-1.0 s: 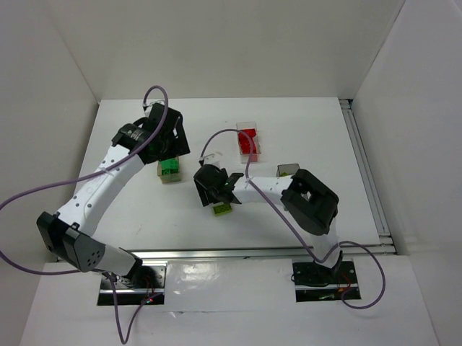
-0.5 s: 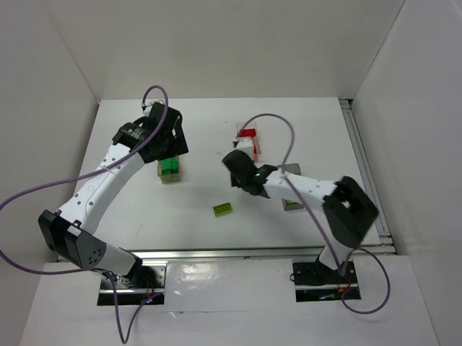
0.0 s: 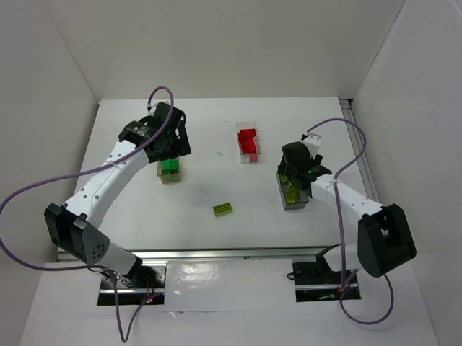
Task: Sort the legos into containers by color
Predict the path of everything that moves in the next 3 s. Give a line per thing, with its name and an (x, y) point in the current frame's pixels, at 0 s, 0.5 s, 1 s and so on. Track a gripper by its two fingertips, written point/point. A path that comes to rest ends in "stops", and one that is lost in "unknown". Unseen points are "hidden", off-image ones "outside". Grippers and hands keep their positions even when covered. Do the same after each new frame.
lime green lego brick: (222, 209) hidden (222, 209) (226, 206) (271, 188) (290, 180) (290, 180)
robot's right gripper: (286, 167)/(305, 173) (229, 208)/(248, 197) (218, 216)/(234, 202) (223, 202)/(228, 198) (281, 162)/(291, 163) (286, 165)/(309, 171) (316, 137)/(336, 154)

